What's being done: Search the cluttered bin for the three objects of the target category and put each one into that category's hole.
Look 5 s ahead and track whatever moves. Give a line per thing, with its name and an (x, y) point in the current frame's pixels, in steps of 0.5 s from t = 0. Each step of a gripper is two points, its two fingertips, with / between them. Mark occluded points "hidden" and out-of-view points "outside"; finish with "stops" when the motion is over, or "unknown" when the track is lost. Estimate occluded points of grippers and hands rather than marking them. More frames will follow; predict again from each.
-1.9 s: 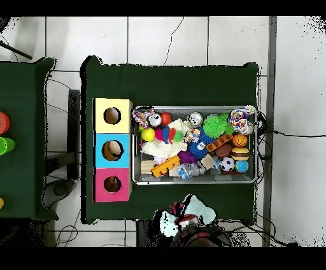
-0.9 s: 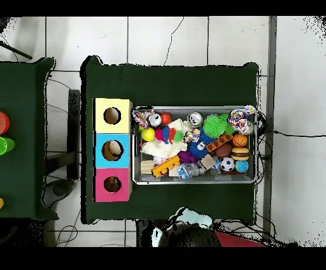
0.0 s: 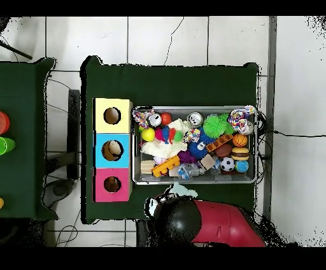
light blue knitted cloth with colorful pompoms: (171, 202) (163, 201) (161, 202) (164, 203) (163, 203) (159, 197) (158, 188) (158, 177) (161, 172) (166, 169) (173, 169)
gripper: (170, 209)/(169, 209) (160, 209)/(160, 209) (160, 211)/(159, 211) (163, 211)/(163, 210) (162, 211)/(162, 211) (156, 203)/(156, 203) (152, 187)/(152, 187) (147, 170)/(147, 170) (149, 161)/(149, 160) (157, 158)/(157, 158) (171, 157)/(171, 157)

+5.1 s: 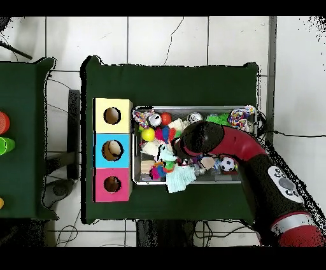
light blue knitted cloth with colorful pompoms: (175, 170) (178, 169) (178, 165) (180, 156) (181, 152) (183, 152) (184, 153) (182, 154) (179, 157) (177, 160) (176, 161)
long yellow toy brick: (168, 164) (168, 164) (167, 161) (166, 159) (166, 158) (166, 158) (166, 158) (164, 161) (162, 165) (162, 167) (162, 168)
gripper: (175, 159)/(175, 159) (177, 159)/(177, 159) (177, 152)/(177, 151) (179, 142)/(179, 142) (181, 136)/(180, 136) (183, 136)/(183, 136) (188, 138)/(188, 138) (185, 139)/(185, 139) (177, 144)/(177, 144) (169, 153)/(169, 153) (169, 160)/(169, 160)

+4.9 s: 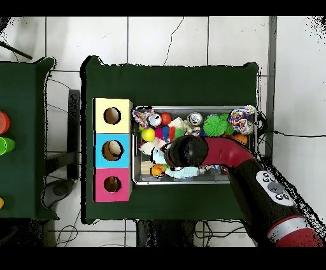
light blue knitted cloth with colorful pompoms: (176, 161) (176, 161) (177, 160) (177, 158) (178, 156) (178, 153) (178, 150) (177, 147) (178, 145) (178, 143) (179, 142)
gripper: (168, 160)/(168, 160) (169, 159)/(169, 159) (169, 153)/(169, 153) (172, 148)/(172, 148) (175, 144)/(175, 143) (177, 143)/(173, 134) (173, 138)/(169, 130) (171, 135)/(168, 127) (174, 133)/(171, 125) (175, 132)/(172, 125) (173, 124)/(170, 116)

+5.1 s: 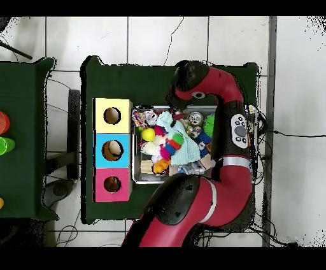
light blue knitted cloth with colorful pompoms: (179, 142) (179, 145) (179, 147) (181, 149) (181, 151) (178, 150) (176, 148) stops
gripper: (171, 123)/(168, 115) (159, 123)/(160, 114) (161, 125)/(162, 116) (167, 131)/(170, 122) (166, 135)/(171, 128) (152, 148)/(158, 141) (145, 160)/(151, 153) (146, 166)/(153, 158) (145, 166)/(152, 158) (144, 166)/(151, 158) (148, 167)/(155, 160)

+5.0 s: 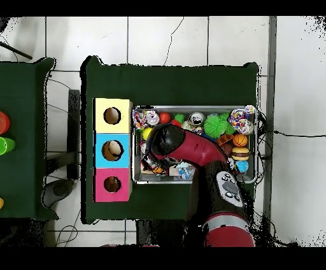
gripper: (148, 167)/(155, 160) (162, 167)/(169, 161) (163, 167)/(170, 161) (162, 166)/(169, 160) (162, 164)/(169, 159) (162, 164)/(169, 159) (162, 164)/(169, 159) (163, 164)/(170, 159) (163, 166)/(170, 160) (172, 169)/(179, 163) (180, 168)/(187, 163)

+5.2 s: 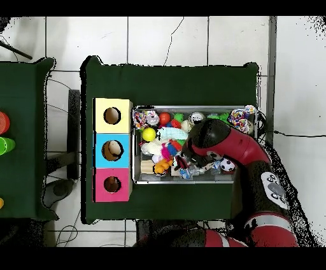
light blue knitted cloth with colorful pompoms: (175, 143) (175, 143) (175, 143) (175, 143) (175, 143) (175, 143) (175, 143) (174, 140) (173, 138) (175, 137) (177, 136)
gripper: (181, 167)/(188, 161) (182, 164)/(189, 159) (180, 162)/(187, 157) (180, 162)/(186, 156) (182, 158)/(185, 156) (184, 157)/(184, 157) (182, 158)/(183, 158) (180, 158)/(180, 157) (190, 151)/(190, 151) (202, 144)/(202, 144) (209, 136)/(209, 136)

